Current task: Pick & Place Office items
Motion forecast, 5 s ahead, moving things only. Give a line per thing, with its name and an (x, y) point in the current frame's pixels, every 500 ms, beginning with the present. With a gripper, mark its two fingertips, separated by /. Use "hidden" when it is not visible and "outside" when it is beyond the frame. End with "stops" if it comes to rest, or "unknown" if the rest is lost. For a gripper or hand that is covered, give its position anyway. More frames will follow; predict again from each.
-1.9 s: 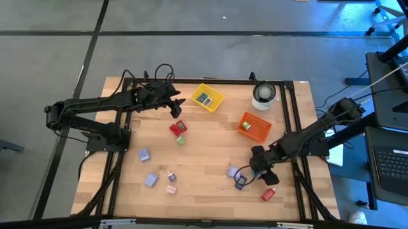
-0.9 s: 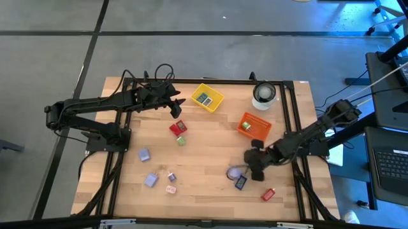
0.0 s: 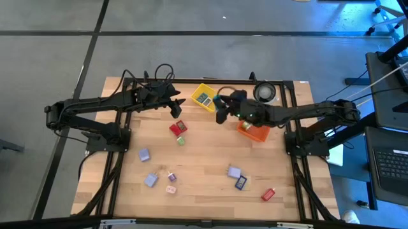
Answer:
teal ink pad: (217, 100) (212, 92) (206, 96) (202, 98) (210, 94) hidden hidden hidden (208, 102) stops
robot's left gripper: (181, 93)/(185, 99) (181, 92)/(186, 99) (184, 89)/(189, 95) (186, 90)/(190, 97) (187, 92)/(191, 99) (187, 93)/(191, 100) (176, 111)/(178, 119) (178, 122)/(177, 131) (177, 128)/(173, 135) (176, 130)/(173, 135) (177, 127)/(176, 133)
robot's right gripper: (214, 99)/(218, 95) (208, 93)/(212, 88) (203, 97)/(207, 92) (199, 98)/(203, 94) (206, 92)/(211, 89) (206, 94)/(213, 91) (199, 100)/(205, 94) (198, 110)/(201, 103) (200, 113)/(203, 107) (200, 114)/(203, 107) (200, 117)/(203, 112)

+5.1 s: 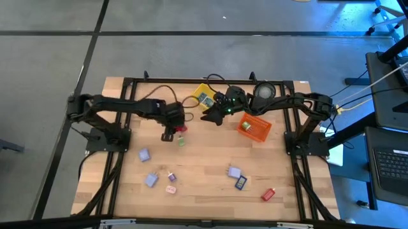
plain red ink pad: (180, 128) (190, 103) (192, 93) (191, 87) (193, 87) (197, 90) (201, 93) (203, 94) stops
robot's left gripper: (179, 125)/(178, 131) (194, 100)/(195, 107) (194, 96)/(195, 105) (196, 88)/(201, 93) (195, 87)/(201, 90) (204, 91)/(208, 94) (201, 93)/(206, 96) (202, 92)/(208, 96) (215, 99)/(218, 107) (194, 136)/(192, 145) (188, 127)/(184, 135)
robot's right gripper: (200, 118)/(202, 113) (204, 123)/(203, 118) (203, 125)/(203, 120) (205, 116)/(205, 110) (234, 102)/(228, 93) (237, 103)/(233, 94) (234, 102)/(232, 94) (234, 102)/(232, 94) (233, 104)/(232, 96) (233, 102)/(232, 95) (225, 102)/(226, 96)

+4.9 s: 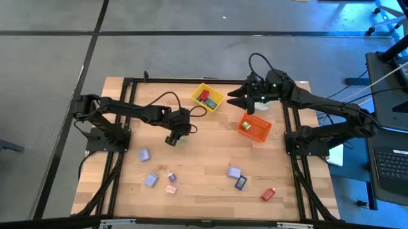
red ink pad with label: hidden hidden hidden (196, 115) (206, 91) (205, 82) (204, 82) (203, 83) (203, 87) (202, 90) (202, 92)
robot's left gripper: (188, 126)/(185, 135) (186, 124)/(181, 131) (184, 126)/(181, 132) (192, 118)/(191, 124) (209, 83)/(210, 89) (206, 82)/(208, 88) (204, 78)/(207, 83) (202, 82)/(207, 86) (202, 87)/(207, 89) stops
robot's right gripper: (227, 101)/(227, 95) (223, 102)/(224, 95) (222, 100)/(224, 93) (221, 100)/(224, 93) (222, 108)/(222, 100) (222, 109)/(223, 101) stops

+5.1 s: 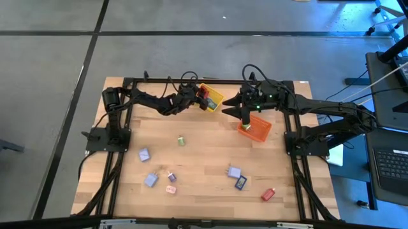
lavender charger plug: (234, 172) (234, 172) (234, 172) (234, 172) (234, 172) (234, 172) (234, 172) (234, 172) (234, 170) (233, 157) (222, 118)
robot's left gripper: (201, 89)/(206, 92) (202, 88)/(209, 92) (208, 85)/(214, 91) (203, 86)/(207, 94) (202, 105)/(205, 116) (203, 138)/(201, 150) (202, 142)/(200, 155) (202, 142)/(200, 155) (202, 141)/(201, 154) (202, 141)/(201, 154) (202, 135)/(202, 148)
robot's right gripper: (222, 111)/(222, 104) (222, 111)/(222, 104) (228, 118)/(229, 110) (232, 125)/(233, 117) (232, 141)/(233, 130) (236, 179)/(237, 168) (234, 178)/(235, 165) (230, 179)/(232, 167) (230, 177)/(232, 169) (229, 159)/(232, 151) (217, 120)/(224, 114)

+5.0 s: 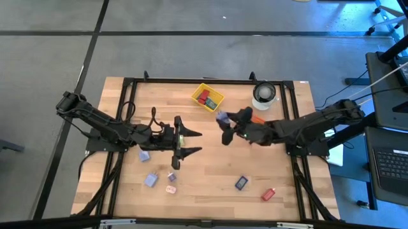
lavender charger plug: (222, 118) (218, 108) (220, 107) (226, 104) hidden hidden hidden hidden hidden (256, 130) (256, 130)
robot's left gripper: (202, 135)/(202, 148) (200, 128)/(202, 140) (197, 119)/(202, 129) (197, 108)/(203, 117) (195, 91)/(201, 98) (192, 82)/(199, 87) (198, 87)/(204, 93) (201, 94)/(206, 100) (206, 107)/(208, 114) (207, 120)/(208, 127) (205, 123)/(207, 131)
robot's right gripper: (217, 120)/(224, 114) (214, 112)/(218, 103) (214, 112)/(218, 103) (224, 108)/(230, 101) (251, 119)/(258, 113) (252, 123)/(258, 117) (253, 129)/(261, 124) (249, 128)/(259, 121) (253, 158)/(256, 147) (273, 194)/(266, 182) (272, 200)/(265, 188)

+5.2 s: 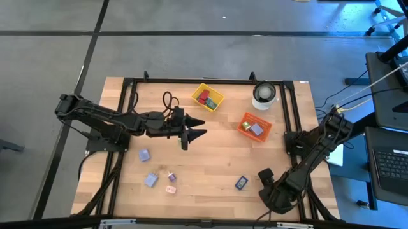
red charger plug: hidden hidden (245, 158) (235, 137) (225, 120) (224, 111) (227, 105) hidden hidden hidden hidden
robot's left gripper: (205, 123)/(207, 131) (205, 122)/(207, 130) (205, 125)/(207, 133) (205, 129)/(206, 136) (203, 124)/(206, 132) (200, 108)/(204, 114) (199, 102)/(204, 108) (197, 96)/(203, 99) (198, 98)/(203, 101) (198, 98)/(203, 101) (203, 119)/(206, 125)
robot's right gripper: (272, 199)/(265, 188) (269, 197)/(267, 192) (251, 176)/(252, 171) (232, 129)/(236, 127) (220, 125)/(223, 121) (217, 109)/(220, 105) (233, 114)/(237, 110) (253, 117)/(257, 114) (256, 123)/(260, 121) (254, 124)/(261, 121) (253, 131)/(261, 126)

